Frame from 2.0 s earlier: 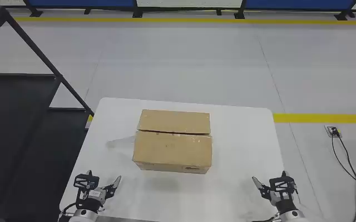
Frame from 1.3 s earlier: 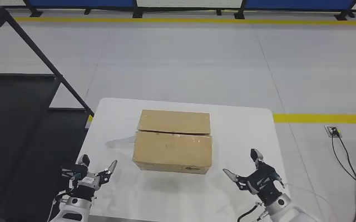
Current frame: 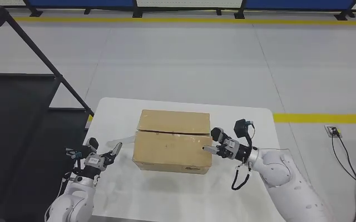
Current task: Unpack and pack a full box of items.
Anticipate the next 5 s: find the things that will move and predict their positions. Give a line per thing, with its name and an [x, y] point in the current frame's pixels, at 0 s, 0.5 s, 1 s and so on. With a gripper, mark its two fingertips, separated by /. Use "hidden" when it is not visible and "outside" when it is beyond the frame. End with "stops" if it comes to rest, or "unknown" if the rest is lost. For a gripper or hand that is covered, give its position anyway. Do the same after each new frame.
cardboard box: [173, 142] [173, 142] [173, 144] [172, 149] stops
robot's left gripper: [92, 139]/[123, 144] [93, 139]/[125, 144] [97, 136]/[129, 143] [111, 143]/[140, 160] [115, 153]/[141, 174] [115, 153]/[141, 174] stops
robot's right gripper: [203, 149]/[212, 131] [209, 161]/[207, 137] [207, 197]/[200, 159] outside/[196, 185] [205, 202]/[198, 169] [205, 177]/[199, 155] [198, 151]/[194, 150] [193, 129]/[195, 139] [196, 104]/[203, 113] [191, 93]/[205, 102] [183, 93]/[200, 105]

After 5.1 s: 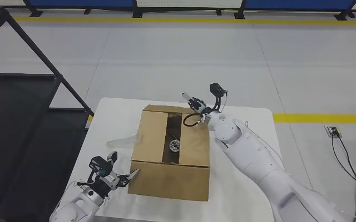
cardboard box: [171, 149] [168, 152] [165, 156] [162, 157] [164, 157] [170, 156] stops
round metal part: [175, 146] [172, 150] [170, 153] [169, 154] [170, 155] [174, 157] stops
metal rod: [185, 149] [182, 153] [179, 156] [177, 157] [179, 157] [183, 158] stops
robot's left gripper: [114, 151]/[141, 171] [114, 151]/[141, 171] [111, 151]/[138, 169] [83, 150]/[113, 158] [96, 149]/[126, 158] [107, 151]/[136, 165] [101, 150]/[131, 162] [108, 152]/[137, 170] [125, 156]/[153, 181] [118, 151]/[149, 170] [107, 153]/[139, 169]
robot's right gripper: [182, 94]/[198, 106] [178, 102]/[193, 113] [176, 105]/[191, 115] [178, 105]/[192, 114] [178, 102]/[191, 111] [179, 118]/[183, 121] [164, 141]/[176, 142] [155, 136]/[168, 143] [152, 125]/[158, 135] [144, 124]/[149, 133] [146, 123]/[149, 132]

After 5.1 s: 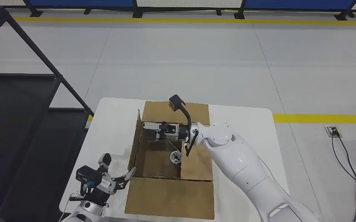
robot's left gripper: [105, 153]/[137, 168] [101, 157]/[133, 177] [86, 162]/[117, 171] [103, 149]/[130, 158] [84, 154]/[114, 161] [91, 157]/[120, 168] [78, 152]/[109, 154] [84, 153]/[114, 159] [98, 154]/[131, 174] [101, 152]/[135, 175] [98, 158]/[132, 182]
robot's right gripper: [145, 124]/[149, 133] [143, 127]/[148, 135] [143, 128]/[148, 136] [143, 129]/[149, 137] [143, 129]/[149, 138] [143, 129]/[149, 137] [144, 129]/[150, 138] [143, 130]/[149, 138] [125, 126]/[137, 132] [119, 128]/[134, 132] [118, 126]/[133, 131]

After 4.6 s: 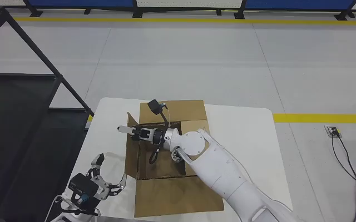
robot's left gripper: [99, 153]/[133, 175] [98, 159]/[132, 183] [100, 148]/[134, 167] [86, 140]/[120, 155] [84, 139]/[116, 151] [85, 141]/[116, 153] [84, 142]/[116, 152] [80, 133]/[121, 146] [139, 132]/[167, 155] [146, 134]/[171, 154] [173, 146]/[190, 151]
robot's right gripper: [119, 128]/[134, 132] [118, 126]/[133, 131] [121, 123]/[135, 128] [139, 116]/[148, 121] [174, 120]/[178, 122] [195, 125]/[193, 125] [204, 125]/[200, 125] [215, 126]/[208, 126] [233, 143]/[223, 133] [234, 142]/[223, 134] [255, 135]/[240, 128]

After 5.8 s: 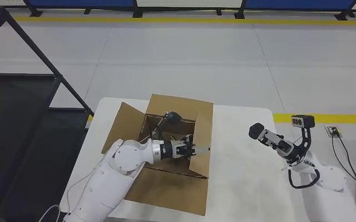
robot's left gripper: [196, 140]/[209, 149] [219, 145]/[236, 161] [225, 154]/[246, 170] [228, 152]/[249, 168] [200, 123]/[219, 142] [124, 123]/[137, 136] [124, 122]/[137, 133] [90, 126]/[96, 127] [93, 136]/[98, 137] [97, 135]/[103, 136] [100, 134]/[107, 135]
robot's right gripper: [268, 133]/[251, 127] [300, 137]/[278, 129] [322, 146]/[297, 137] [321, 140]/[296, 134] [288, 128]/[277, 119] [240, 131]/[242, 119] [211, 147]/[220, 126] [172, 159]/[189, 132] [163, 161]/[180, 136] [166, 163]/[184, 141] [167, 153]/[175, 145]

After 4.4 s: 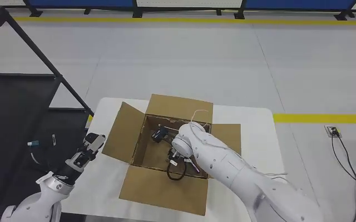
round metal part: [176, 152] [176, 152] [172, 139] [201, 131] [246, 132] [258, 138] [259, 143] [259, 144] [259, 144] hidden [259, 144]
robot's left gripper: [97, 136]/[103, 137] [99, 134]/[106, 135] [106, 134]/[114, 135] [111, 132]/[119, 134] [115, 131]/[124, 134] [115, 131]/[124, 134] [115, 131]/[124, 134] [115, 131]/[124, 134] [115, 131]/[124, 134] [107, 132]/[114, 133] [109, 131]/[117, 133]
robot's right gripper: [166, 162]/[184, 140] [169, 156]/[177, 147] [163, 145]/[170, 135] [198, 136]/[208, 127] [242, 131]/[255, 129] [253, 139]/[264, 140] [253, 141]/[266, 142] [248, 134]/[276, 137] [205, 129]/[234, 110] [176, 152]/[191, 130] [177, 155]/[189, 134]

